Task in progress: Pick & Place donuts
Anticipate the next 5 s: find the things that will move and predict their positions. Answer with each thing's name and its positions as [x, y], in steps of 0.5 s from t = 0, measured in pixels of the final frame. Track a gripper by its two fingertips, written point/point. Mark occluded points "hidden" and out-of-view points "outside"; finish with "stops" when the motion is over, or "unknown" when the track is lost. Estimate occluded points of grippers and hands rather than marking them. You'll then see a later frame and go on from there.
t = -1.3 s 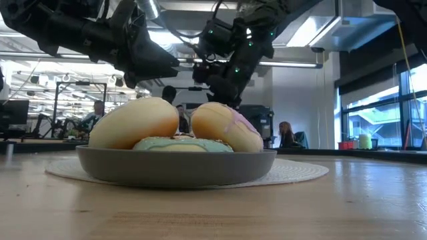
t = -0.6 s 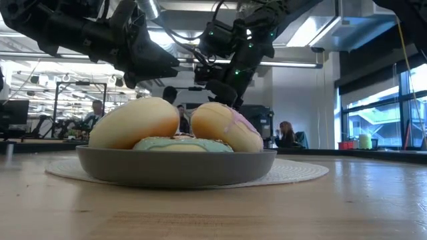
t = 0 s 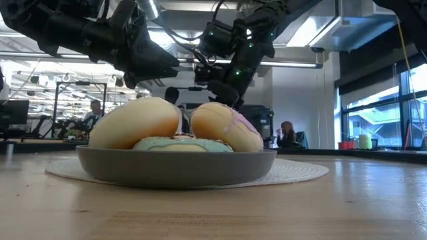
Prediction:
robot's left gripper: [178, 73]/[179, 65] [178, 73]/[179, 66] [177, 68]/[176, 59] [133, 27]/[123, 14] [99, 18]/[82, 3] [79, 10]/outside [91, 37]/[76, 25] [96, 48]/[83, 39] stops
robot's right gripper: [208, 133]/[209, 133] [209, 127]/[211, 127] [255, 75]/[254, 79] [344, 48]/[335, 58] [373, 38]/[358, 48] [368, 42]/[355, 51] [371, 41]/[358, 49] stops

